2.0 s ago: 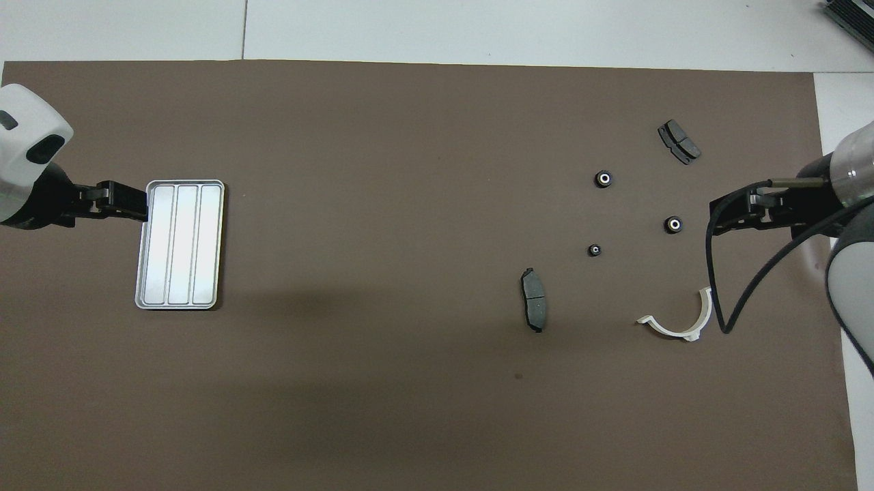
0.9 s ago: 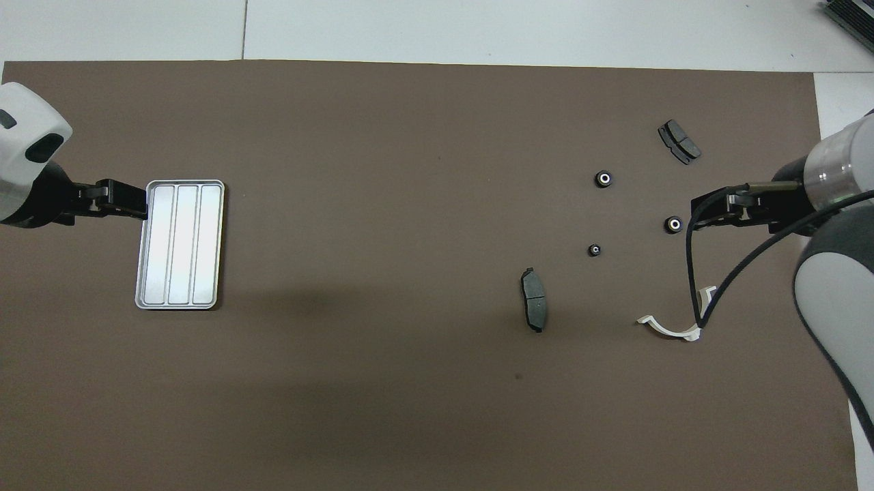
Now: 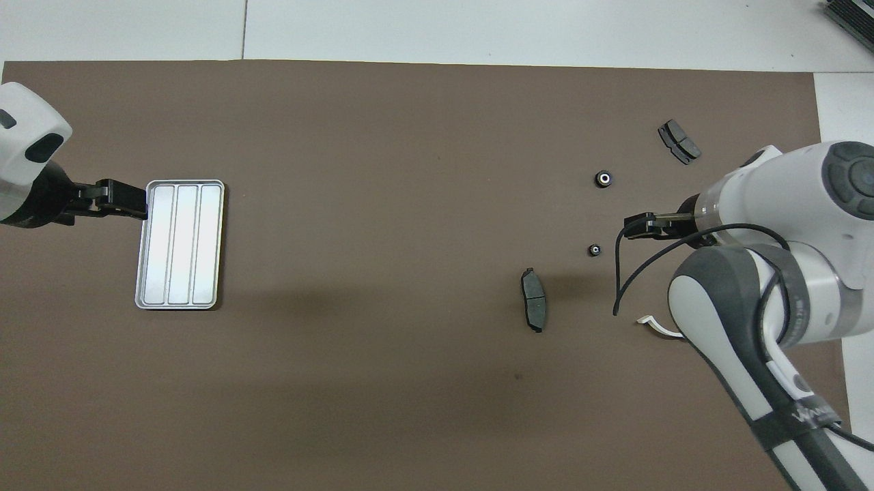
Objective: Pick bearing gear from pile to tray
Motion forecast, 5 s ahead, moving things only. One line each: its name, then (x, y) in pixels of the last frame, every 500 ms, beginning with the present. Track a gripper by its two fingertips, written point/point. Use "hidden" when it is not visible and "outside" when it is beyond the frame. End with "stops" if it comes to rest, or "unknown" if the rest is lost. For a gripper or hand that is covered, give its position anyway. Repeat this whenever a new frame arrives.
robot's left gripper: (138, 210)/(68, 216) (138, 210)/(69, 216) (138, 210)/(69, 216) (138, 210)/(69, 216) (138, 210)/(69, 216) (138, 210)/(69, 216) (138, 210)/(69, 216) (138, 210)/(69, 216) (139, 210)/(69, 216) (141, 211)/(72, 216) (173, 205)/(106, 216)
robot's right gripper: (687, 234)/(632, 232) (643, 237)/(595, 238) (617, 242)/(580, 243) (611, 244)/(581, 245) (608, 248)/(583, 249) (592, 240)/(581, 240) (525, 226)/(513, 225) (426, 230)/(414, 228) (386, 228)/(374, 226) (378, 245)/(356, 242) (427, 222)/(379, 212)

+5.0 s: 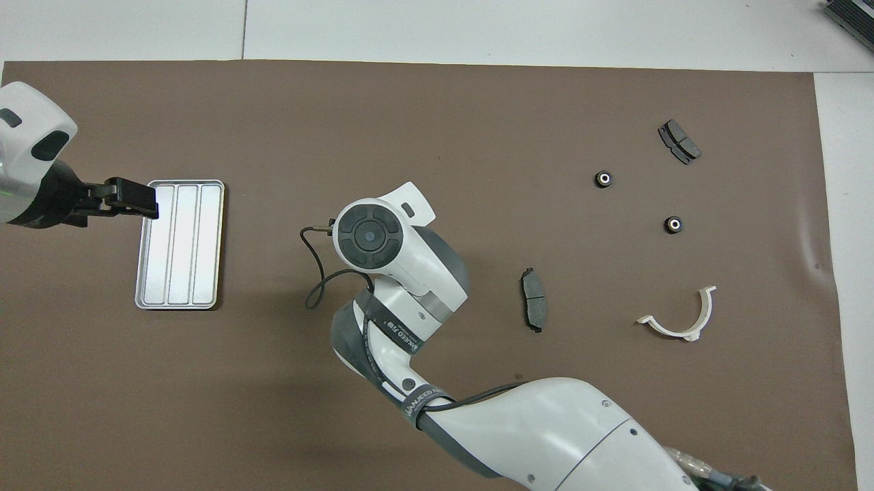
robot's left gripper: (172, 205)/(105, 216) (316, 208)/(255, 216) (376, 220)/(323, 226) (385, 244)/(340, 247) (383, 240)/(348, 243) (377, 243)/(354, 245) (374, 244)/(358, 245) (372, 244)/(360, 245) (342, 216)/(330, 218) (207, 193)/(194, 195) (147, 236)/(134, 237)
robot's right gripper: (426, 223)/(378, 212) (565, 197)/(514, 189) (655, 196)/(603, 196) (701, 200)/(652, 203) (694, 214)/(649, 215) (687, 222)/(653, 223) (680, 221)/(664, 221) (643, 204)/(625, 204) (572, 204)/(554, 202) (479, 226)/(460, 224) (416, 240)/(398, 237)

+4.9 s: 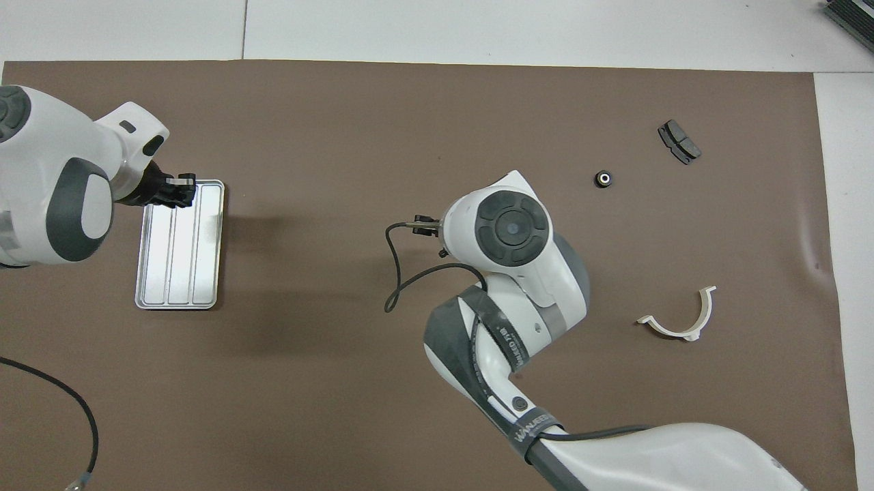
black bearing gear: hidden hidden hidden (391, 248) (391, 248) (391, 248) (391, 248) hidden hidden (309, 204) (223, 218)
robot's left gripper: (151, 224)/(138, 224) (159, 250)/(147, 251) (171, 232)/(136, 234) (273, 198)/(236, 201) (378, 219)/(343, 221) (394, 220)/(362, 222) (401, 233)/(374, 234) (400, 240)/(378, 241) (392, 238)/(375, 239) (299, 178)/(282, 183) (199, 219)/(181, 221)
robot's right gripper: (427, 236)/(409, 233) (402, 243)/(384, 241) (411, 241)/(373, 237) (510, 188)/(457, 179) (611, 167)/(558, 164) (640, 158)/(592, 159) (624, 169)/(583, 170) (615, 175)/(591, 175) (613, 168)/(596, 168) (568, 168)/(549, 167) (459, 206)/(440, 203)

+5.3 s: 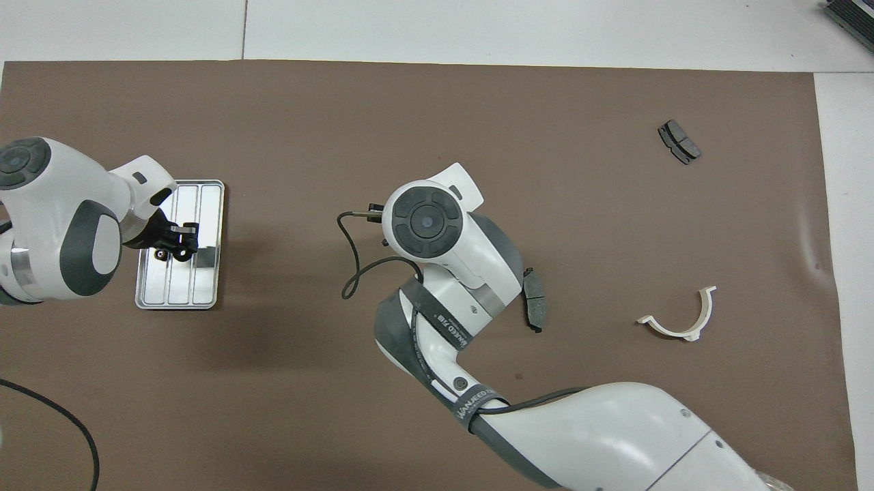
black bearing gear: hidden hidden hidden (389, 255) (389, 255) hidden hidden hidden (251, 187) (196, 191) (178, 215)
robot's left gripper: (190, 243)/(172, 244) (203, 232)/(155, 233) (260, 191)/(210, 196) (371, 208)/(326, 212) (404, 241)/(369, 242) (401, 250)/(377, 251) (398, 253)/(381, 253) (367, 222)/(350, 224) (238, 180)/(220, 184) (180, 204)/(162, 206) (185, 198)/(137, 204)
robot's right gripper: (421, 219)/(403, 216) (394, 240)/(376, 238) (408, 247)/(372, 243) (491, 215)/(440, 201) (593, 208)/(536, 193) (701, 198)/(636, 188) (772, 198)/(700, 189) (768, 214)/(695, 208) (760, 217)/(688, 212) (748, 220)/(674, 216) (749, 220)/(676, 216)

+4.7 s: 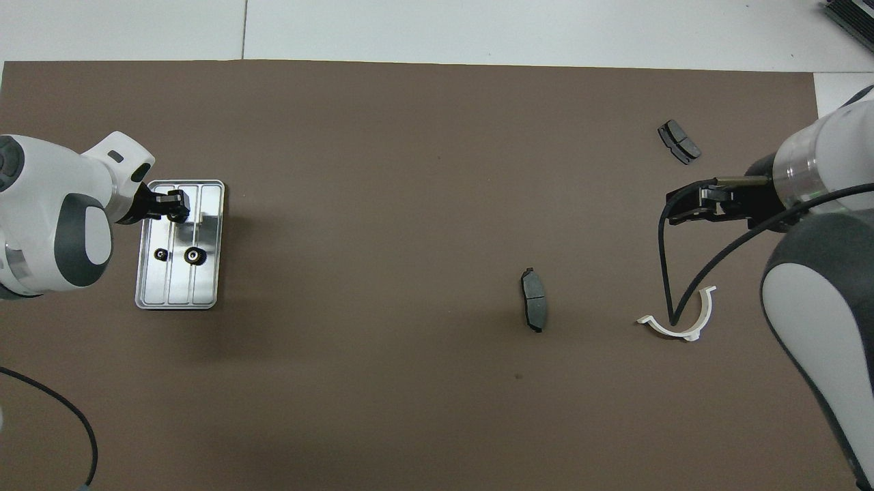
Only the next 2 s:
robot's left gripper: (182, 208)/(156, 211) (168, 181)/(113, 188) (109, 186)/(40, 193) (67, 228)/outside (85, 231)/(10, 238)

